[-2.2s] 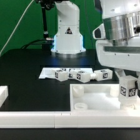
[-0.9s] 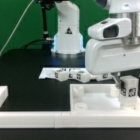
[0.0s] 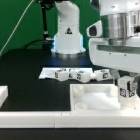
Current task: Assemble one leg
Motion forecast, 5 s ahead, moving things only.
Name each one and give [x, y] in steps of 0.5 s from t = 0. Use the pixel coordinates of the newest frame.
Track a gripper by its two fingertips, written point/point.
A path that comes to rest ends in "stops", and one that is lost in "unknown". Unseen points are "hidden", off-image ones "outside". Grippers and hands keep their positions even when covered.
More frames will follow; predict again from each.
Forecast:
gripper: [121, 87]/[131, 89] [119, 85]/[133, 89] [114, 86]/outside [117, 89]/outside [123, 87]/[136, 87] [123, 86]/[133, 89] [125, 84]/[133, 90] [120, 86]/outside [116, 91]/outside [123, 91]/[137, 91] [122, 89]/[133, 92]

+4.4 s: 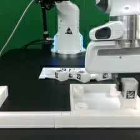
gripper: [121, 91]/outside [122, 90]/[134, 92] [122, 88]/[128, 93] [118, 88]/[136, 93] [114, 89]/outside [117, 90]/outside [123, 90]/[136, 90] [127, 88]/[134, 92] [125, 87]/[136, 93] [117, 89]/outside [117, 91]/outside

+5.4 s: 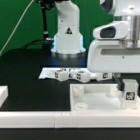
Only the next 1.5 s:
gripper: [125, 91]/[137, 91] [123, 89]/[135, 92] [124, 88]/[131, 92] [127, 88]/[128, 92]

